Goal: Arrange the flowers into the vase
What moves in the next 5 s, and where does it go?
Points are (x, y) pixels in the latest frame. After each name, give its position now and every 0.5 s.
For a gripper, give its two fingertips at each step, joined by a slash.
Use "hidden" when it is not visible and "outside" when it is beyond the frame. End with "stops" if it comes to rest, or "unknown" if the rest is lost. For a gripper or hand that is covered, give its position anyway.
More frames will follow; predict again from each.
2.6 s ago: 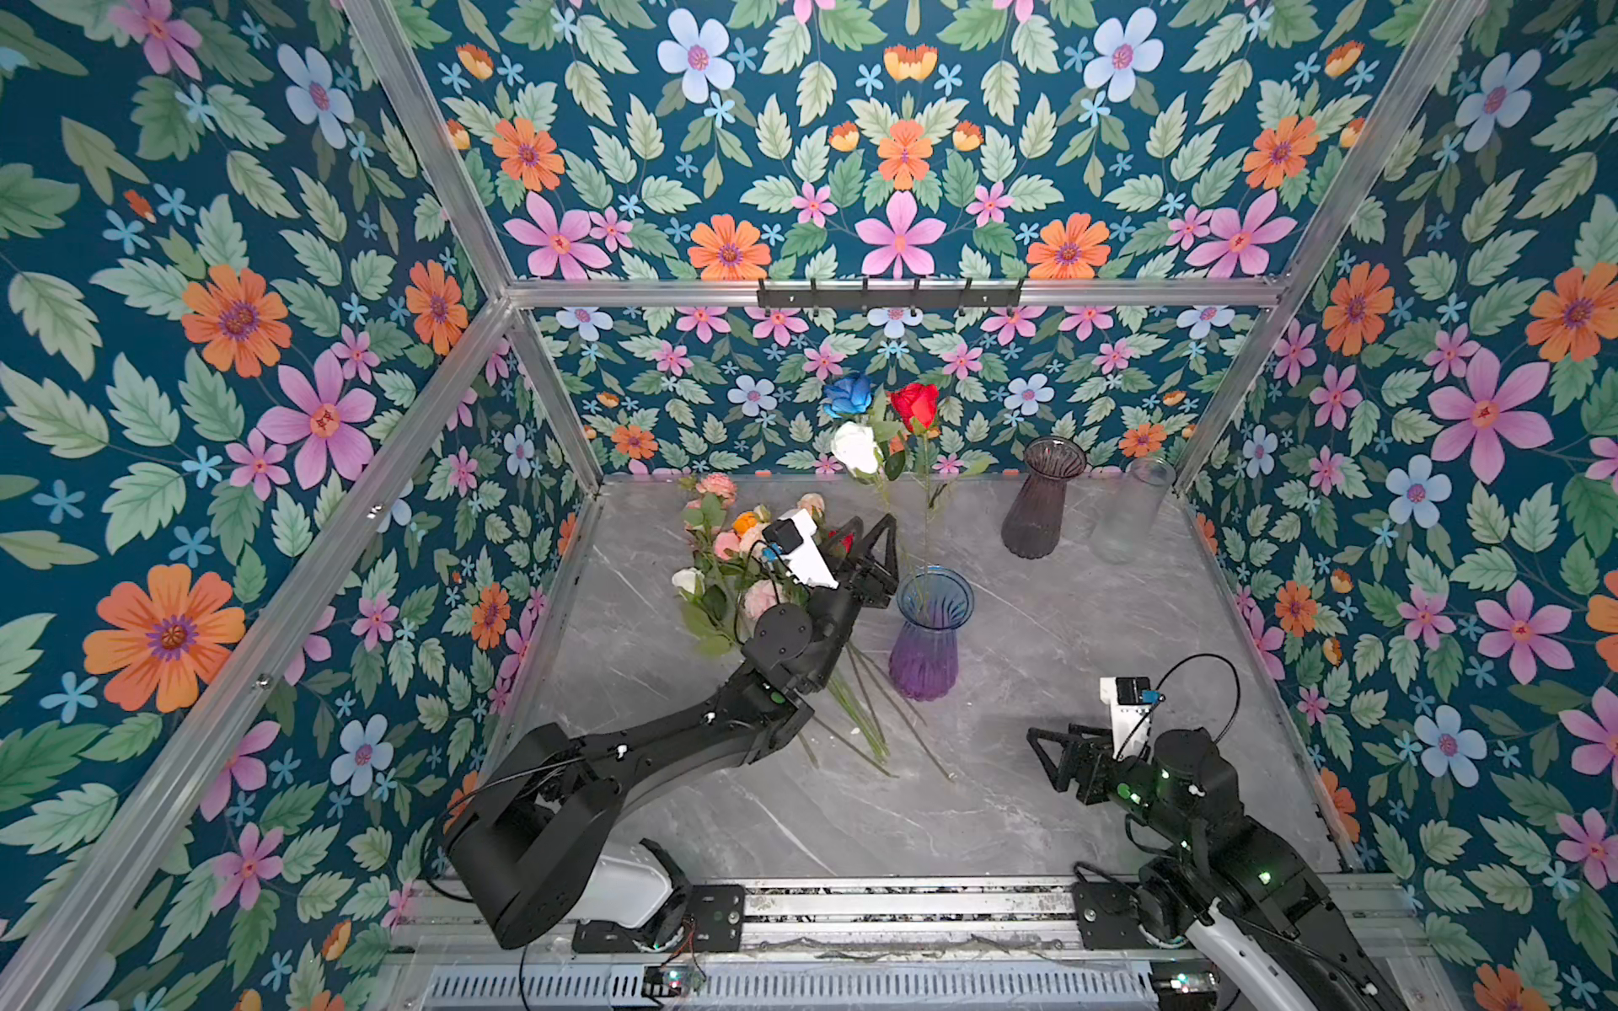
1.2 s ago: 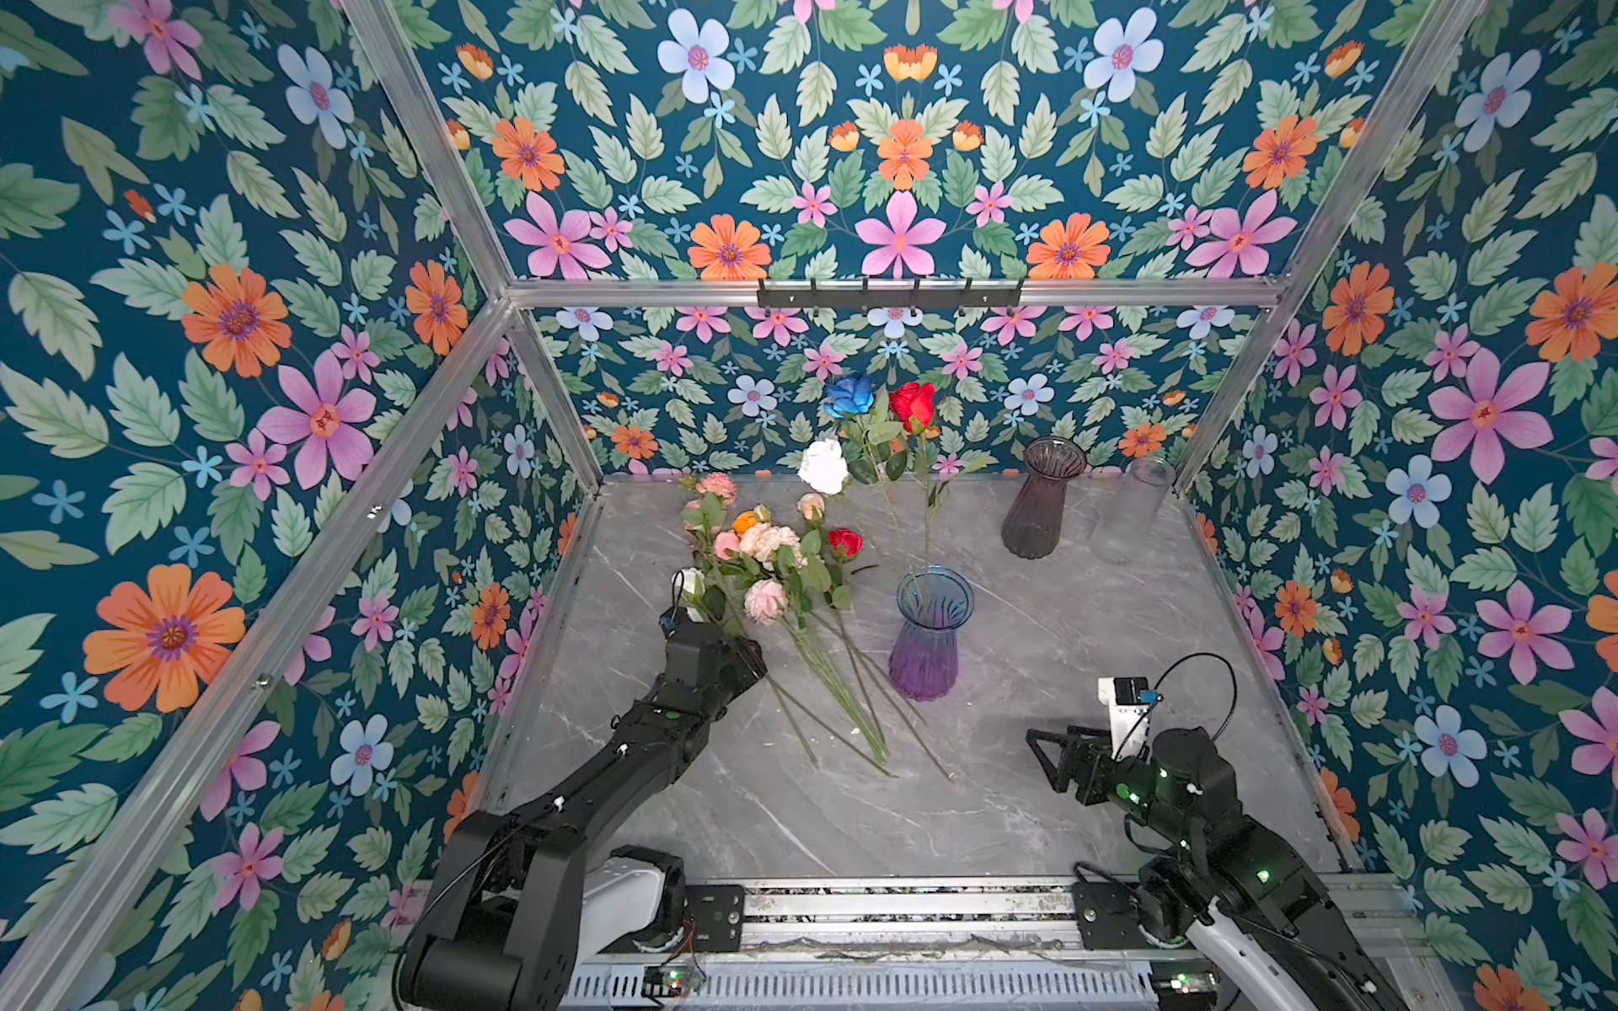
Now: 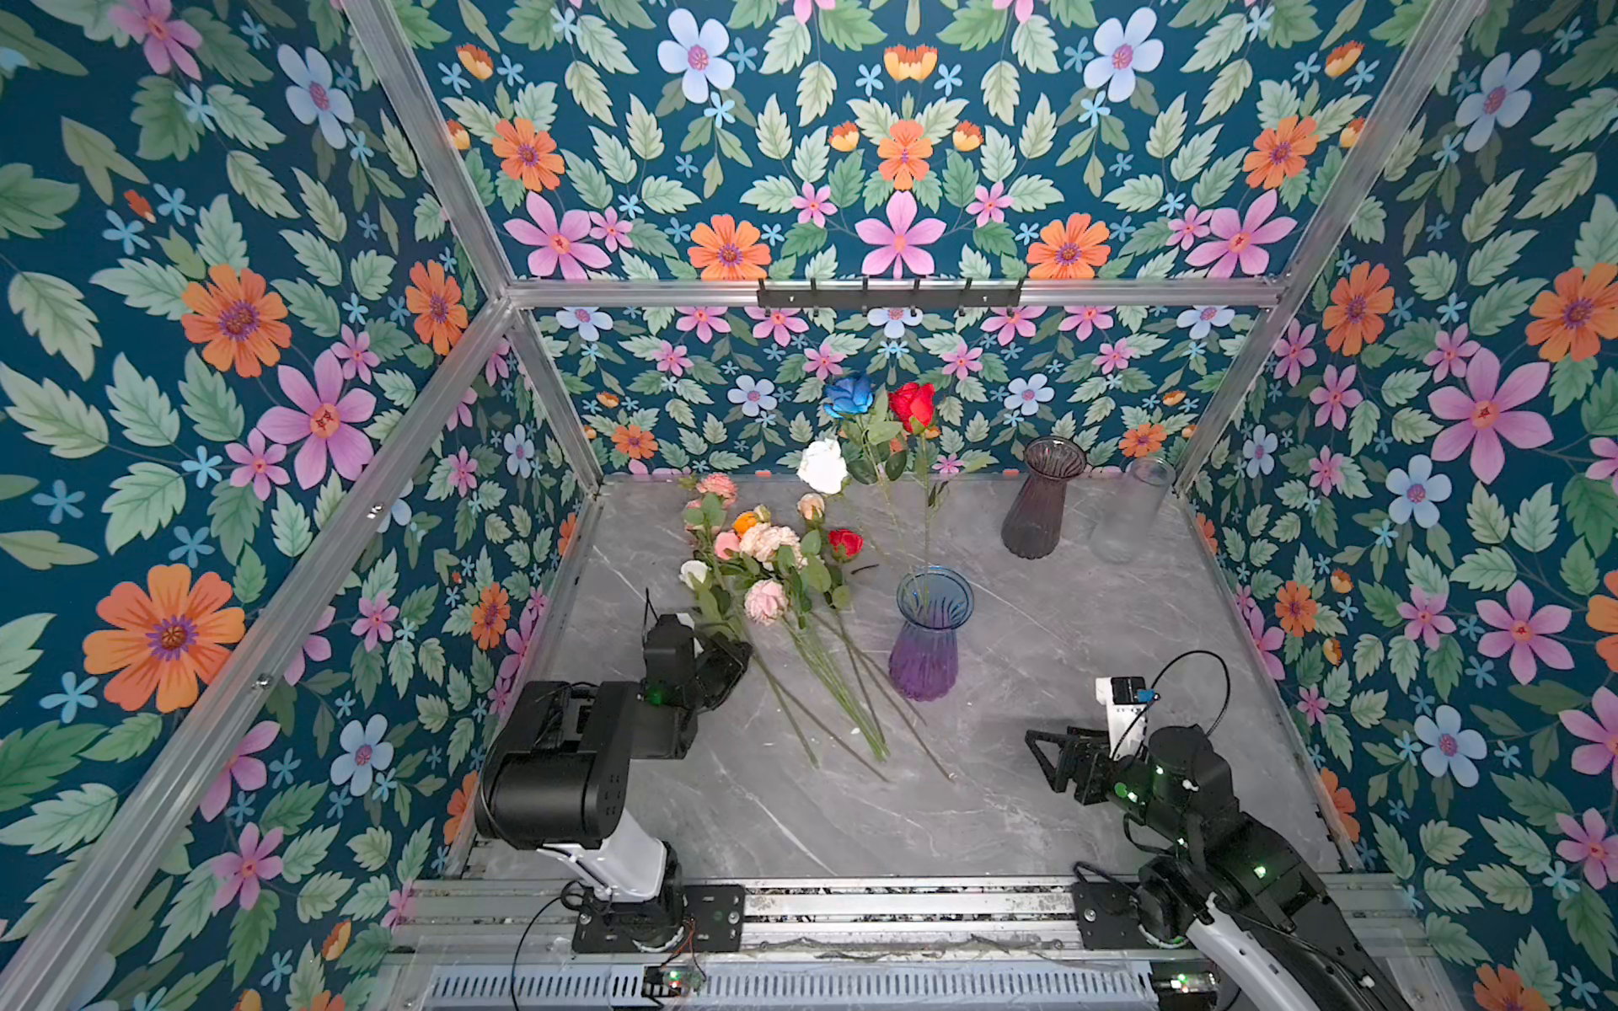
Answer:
blue and purple glass vase: (930, 632) (930, 632) (930, 632) (930, 632) (942, 643) (927, 679) (898, 714) (899, 734) (911, 745) (923, 757) (938, 771)
blue rose: (887, 505) (887, 505) (887, 505) (887, 505) (911, 521) (870, 607) (796, 768) (785, 906) stops
red rose: (923, 516) (923, 516) (923, 516) (923, 516) (952, 536) (925, 693) (839, 861) (794, 911) stops
white rose with bare stem: (882, 554) (882, 554) (882, 554) (882, 554) (899, 570) (865, 703) (803, 850) (788, 899) (792, 904) stops
white rose with leaves: (776, 670) (770, 571) (764, 473) (759, 374) (971, 390) (1004, 422) (976, 435) (912, 480) (809, 555) (719, 620) (714, 627)
robot's left gripper: (746, 644)/(746, 644) (723, 597)/(724, 597) (725, 527)/(725, 527) (812, 403)/(812, 403) (985, 431)/(986, 431) (977, 453)/(977, 453) (970, 456)/(970, 456) (899, 481)/(899, 481) (764, 575)/(764, 575) (728, 620)/(728, 620) (716, 626)/(716, 626)
robot's right gripper: (1026, 737)/(1066, 733) (1025, 737)/(1066, 734) (1026, 737)/(1066, 734) (1027, 735)/(1067, 731) (1028, 735)/(1067, 731) (1028, 735)/(1068, 730) (1028, 735)/(1068, 730) (1021, 741)/(1059, 737) (887, 779)/(934, 741) (837, 802)/(878, 761) (861, 814)/(887, 783)

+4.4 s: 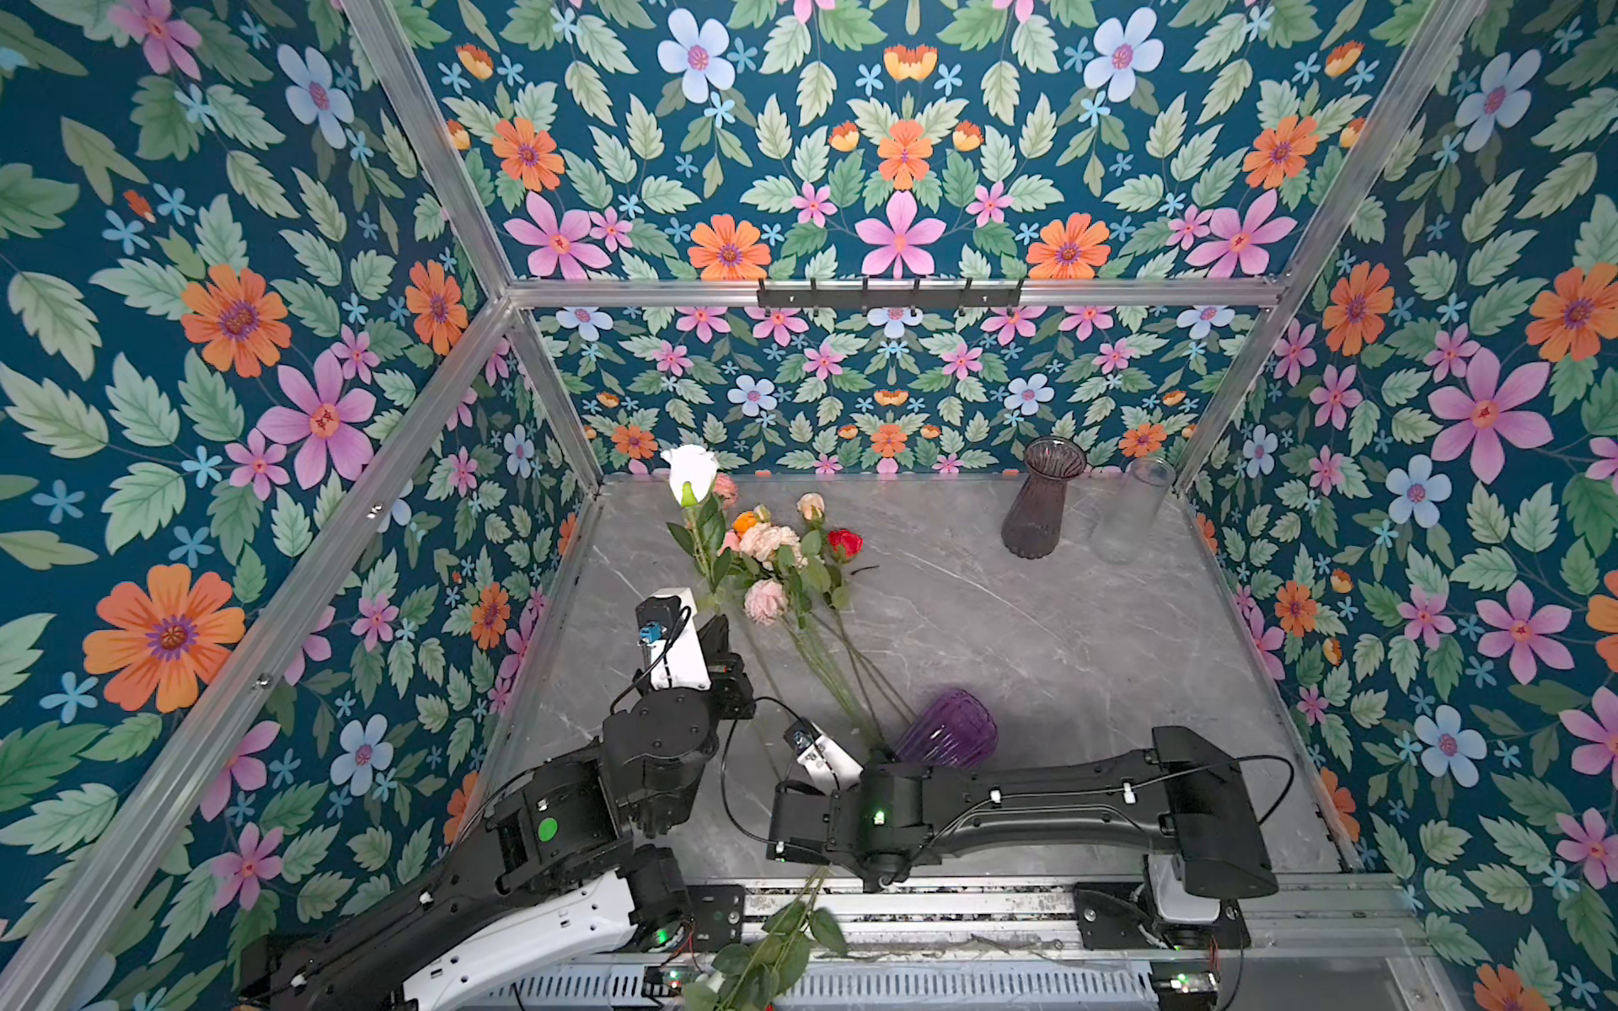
blue and purple glass vase: (920, 753) (936, 770) (950, 777) (985, 755) (985, 745) (962, 754) (968, 781) (982, 823) (990, 850) stops
blue rose: (789, 912) (789, 915) (789, 917) (797, 912) (792, 910) (781, 911) (785, 920) (793, 937) (796, 950) stops
red rose: (796, 917) (798, 920) (802, 922) (812, 917) (808, 918) (799, 924) (803, 932) (810, 946) stops
white rose with bare stem: (796, 907) (798, 911) (802, 915) (815, 908) (813, 905) (804, 907) (808, 917) (816, 931) stops
white rose with leaves: (720, 619) (715, 626) (710, 632) (707, 632) (686, 618) (675, 607) (707, 618) (738, 638) (734, 675) (723, 676) (721, 680)
robot's left gripper: (729, 619)/(730, 619) (717, 625)/(717, 625) (714, 626)/(715, 626) (712, 625)/(712, 625) (692, 617)/(692, 617) (670, 608)/(670, 608) (701, 634)/(702, 634) (700, 616)/(759, 608) (713, 637)/(780, 637) (688, 639)/(759, 634) (682, 665)/(749, 663)
robot's right gripper: (837, 798)/(880, 756) (855, 814)/(884, 781) (890, 810)/(899, 798) (936, 772)/(940, 766) (917, 725)/(924, 720) (871, 688)/(872, 687) (864, 754)/(909, 717) (870, 784)/(919, 743) (875, 858)/(925, 812) (844, 846)/(894, 811) (890, 838)/(926, 813)

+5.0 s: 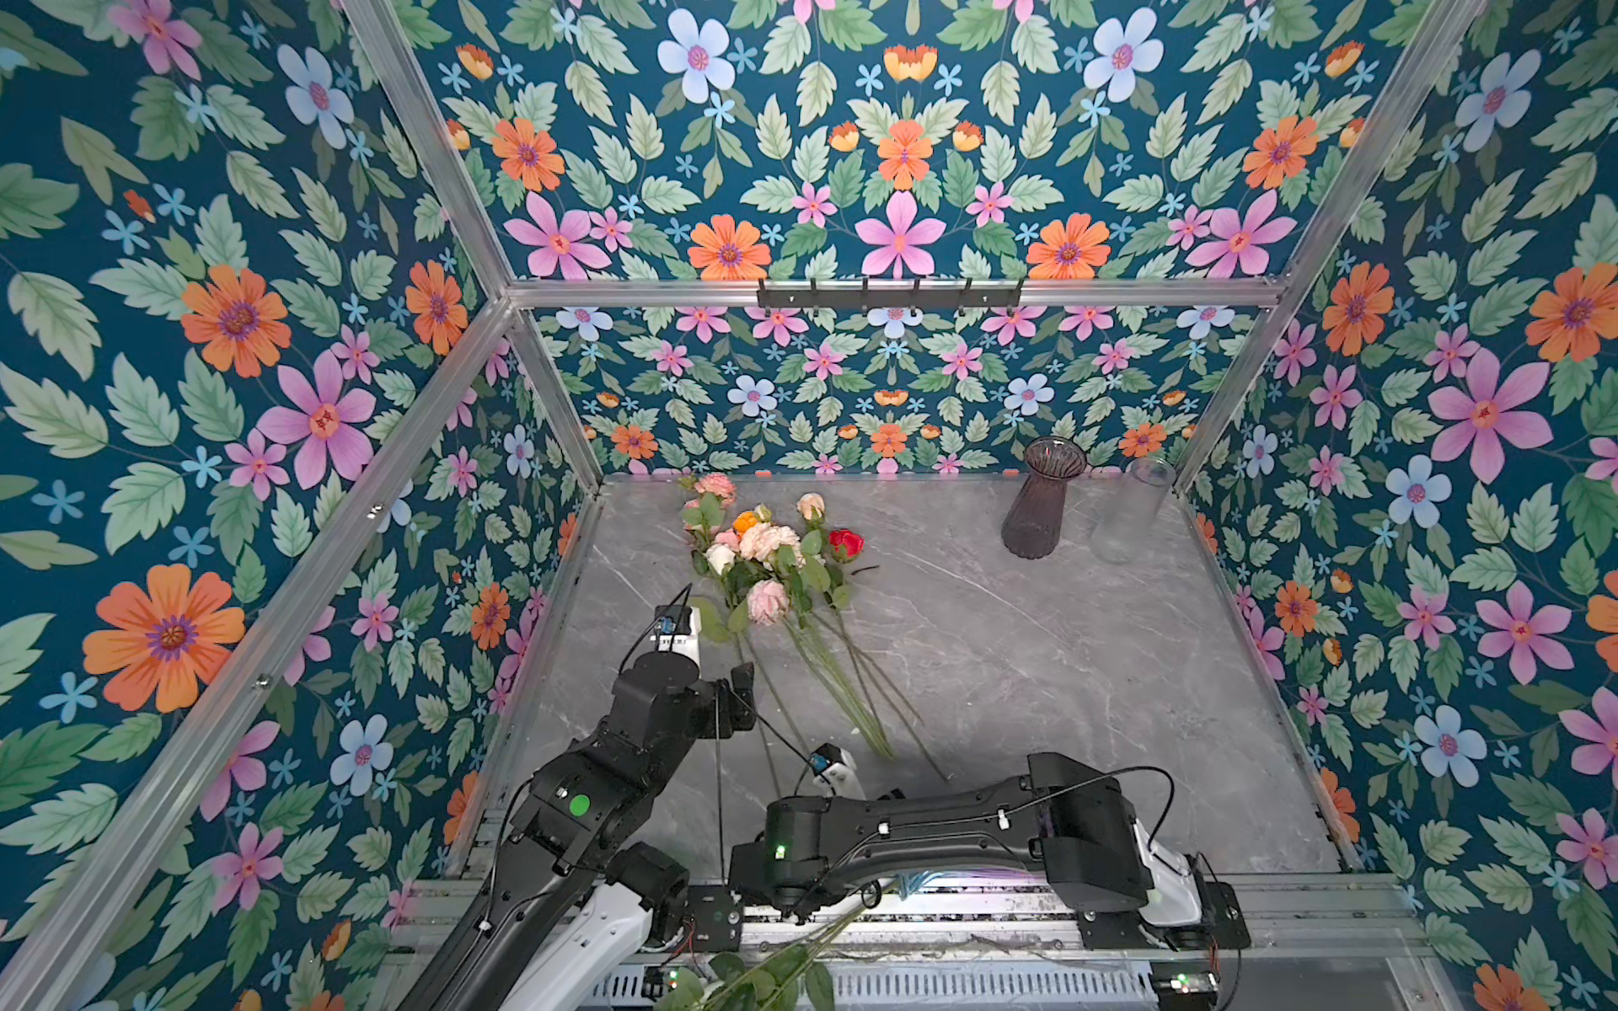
blue and purple glass vase: (986, 852) (1000, 847) (1014, 843) (1012, 838) (1011, 837) (1019, 835) (1025, 806) (1006, 737) (984, 660) (965, 610) (952, 612)
blue rose: (796, 950) (796, 950) (796, 950) (796, 950) (796, 950) (796, 950) (795, 942) (791, 919) (789, 902) stops
red rose: (814, 955) (814, 955) (814, 955) (814, 955) (814, 955) (814, 955) (814, 948) (812, 927) (809, 907) stops
white rose with bare stem: (822, 940) (822, 940) (822, 940) (822, 940) (822, 940) (822, 940) (823, 933) (823, 911) (823, 889) stops
robot's left gripper: (680, 664)/(748, 662) (694, 671)/(758, 673) (731, 654)/(787, 660) (875, 709)/(886, 760) (931, 817)/(907, 847) (949, 830)/(926, 855) (972, 835)/(970, 838) (961, 714)/(960, 718) (977, 635)/(978, 640) (937, 583)/(940, 586) (926, 596)/(930, 596)
robot's right gripper: (886, 838)/(923, 813) (923, 834)/(941, 821) (894, 831)/(963, 789) (1052, 754)/(1116, 754) (1053, 726)/(1106, 743) (1050, 721)/(1100, 735) (1052, 722)/(1101, 736) (1049, 721)/(1099, 736) (1046, 710)/(1095, 723) stops

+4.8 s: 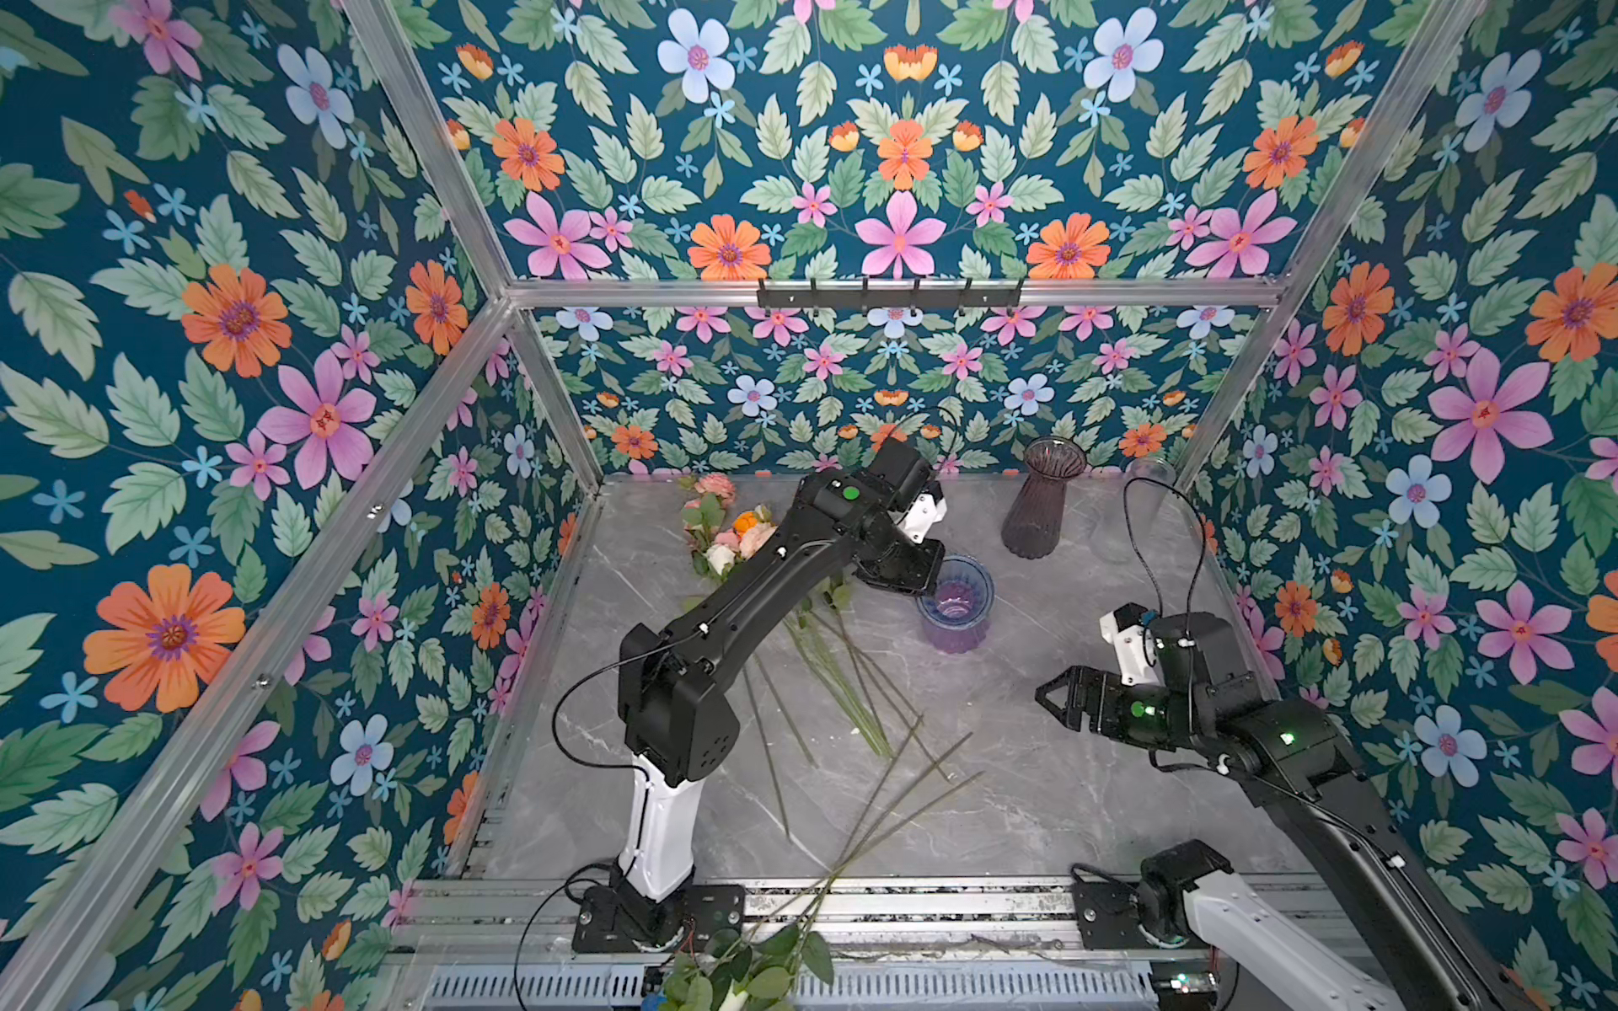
blue rose: (794, 902) (794, 902) (794, 902) (794, 902) (794, 902) (794, 902) (798, 878) (820, 756) (951, 447) (988, 298) (953, 394)
robot's left gripper: (934, 588)/(937, 589) (929, 608)/(933, 608) (923, 604)/(946, 601) (919, 552)/(949, 550) (819, 587)/(848, 592) (717, 650)/(748, 652) (681, 664)/(715, 665) (603, 642)/(637, 646) (682, 658)/(715, 661) (686, 664)/(718, 667) (688, 673)/(720, 676)
robot's right gripper: (1039, 695)/(1088, 708) (1038, 707)/(1086, 721) (1039, 706)/(1086, 719) (1035, 703)/(1081, 708) (897, 831)/(906, 804) (795, 910)/(795, 873) (794, 903)/(794, 898) (844, 819)/(845, 816) (970, 503)/(972, 501) (997, 352)/(999, 351) (955, 422)/(956, 421)

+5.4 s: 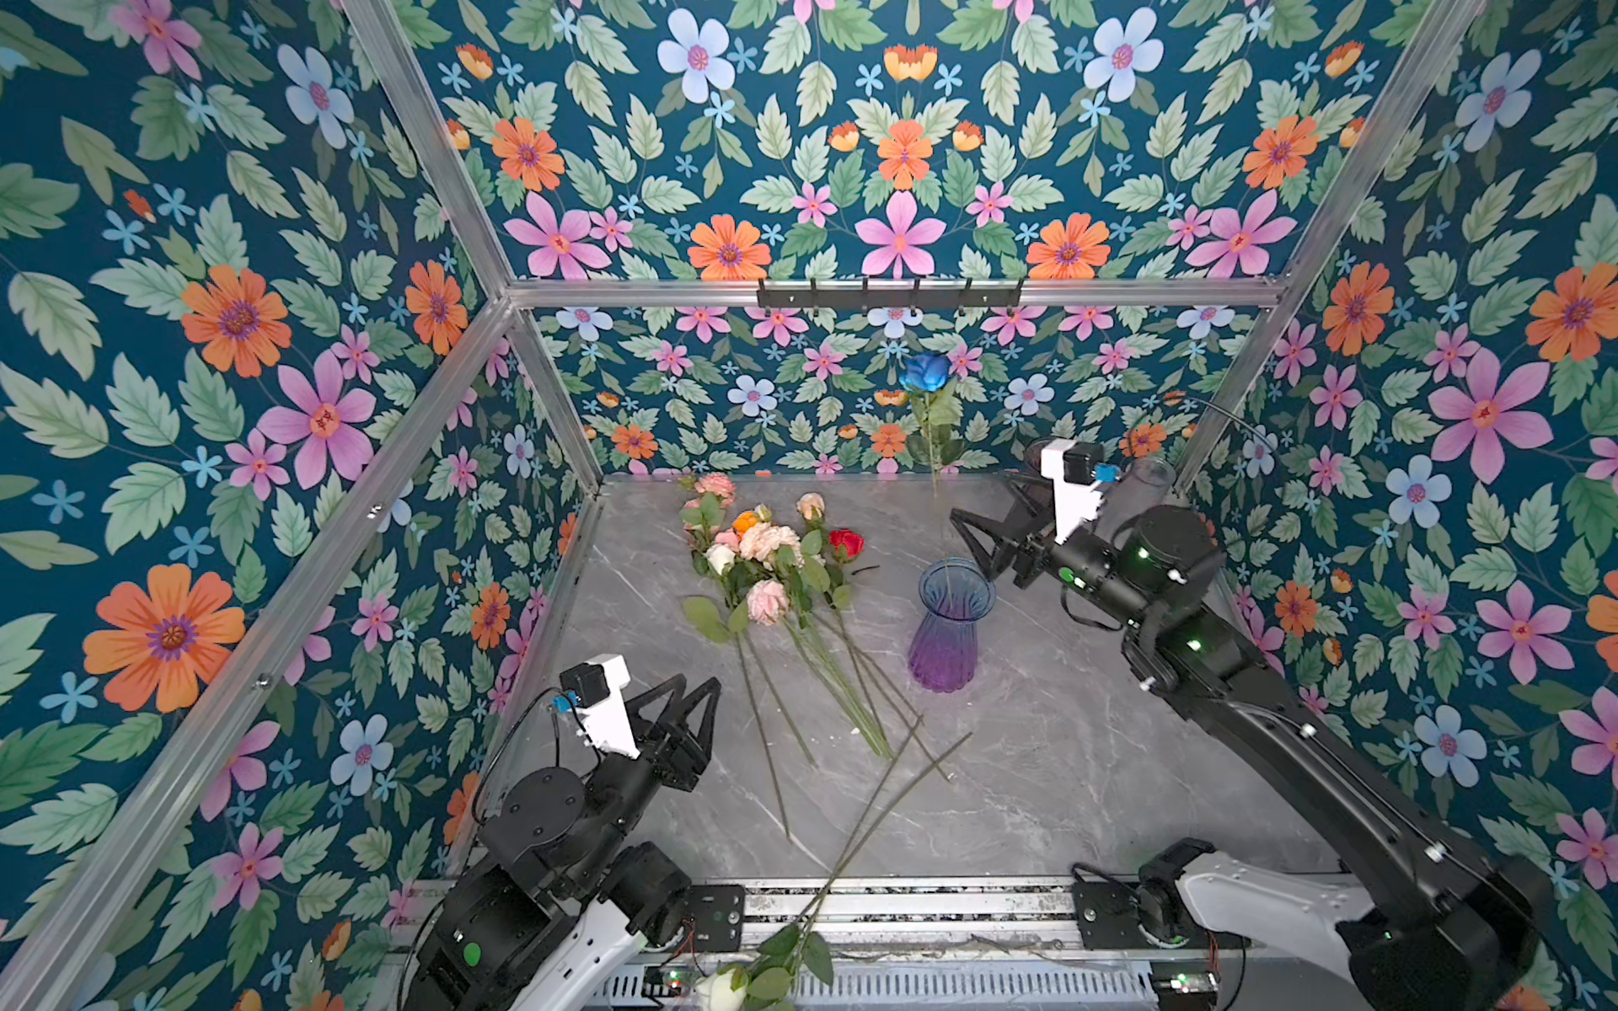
red rose: (809, 902) (809, 902) (809, 902) (809, 902) (812, 908) (856, 789) (929, 586) (993, 375) (958, 453) (925, 505) (910, 516)
robot's right gripper: (960, 509)/(1007, 476) (886, 777)/(898, 719) (874, 920)/(860, 869) (848, 912)/(831, 875) (835, 894)/(826, 875) (851, 823)/(850, 820) (948, 599)/(950, 597) (1014, 381)/(1017, 379) (946, 484)/(948, 483) (965, 536)/(1001, 505) (872, 836)/(874, 800)

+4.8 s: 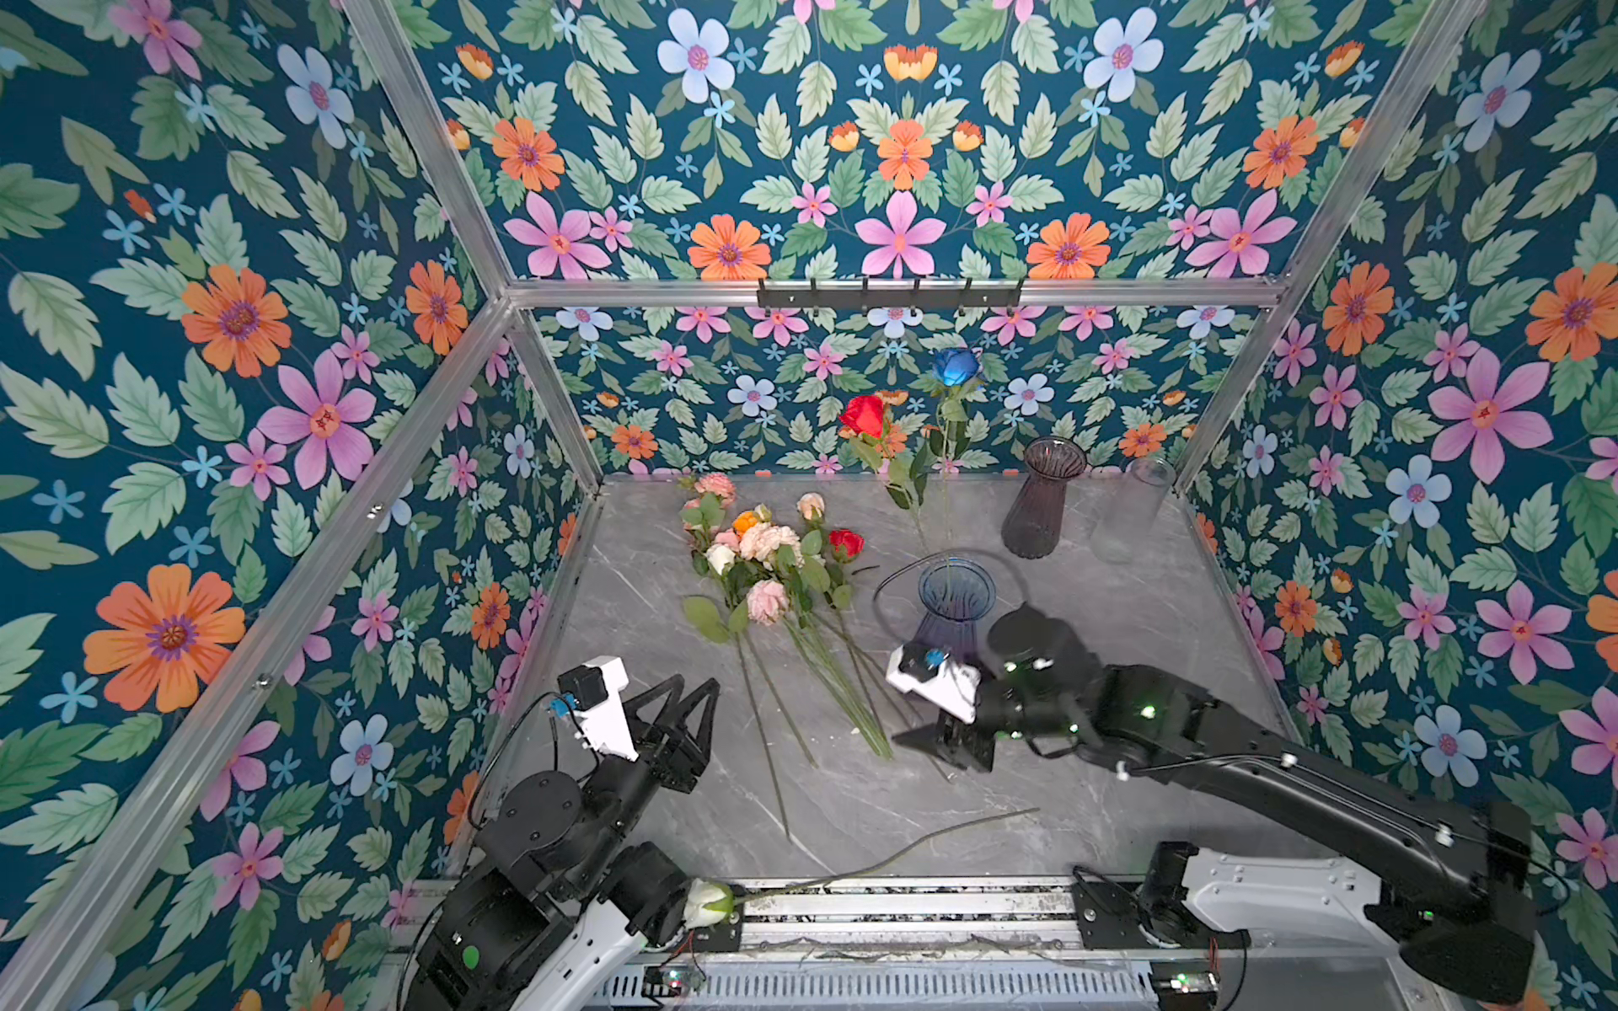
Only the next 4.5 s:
white rose with bare stem: (849, 867) (849, 867) (848, 864) (848, 859) (865, 839) (935, 692) (981, 518) (976, 411) (948, 431) (933, 526)
robot's left gripper: (689, 677)/(721, 682) (686, 678)/(718, 683) (683, 679)/(714, 684) (683, 679)/(715, 684) (684, 679)/(716, 684) (682, 679)/(714, 684) (688, 677)/(721, 682) (688, 677)/(720, 681) (688, 676)/(720, 680) (738, 665)/(775, 664)
robot's right gripper: (896, 740)/(905, 698) (818, 886)/(818, 855) (796, 916)/(796, 899) (803, 910)/(802, 883) (793, 877)/(794, 867) (862, 726)/(863, 723) (967, 438)/(969, 436) (957, 343)/(960, 342) (933, 416)/(935, 414) (1010, 530)/(1058, 508)

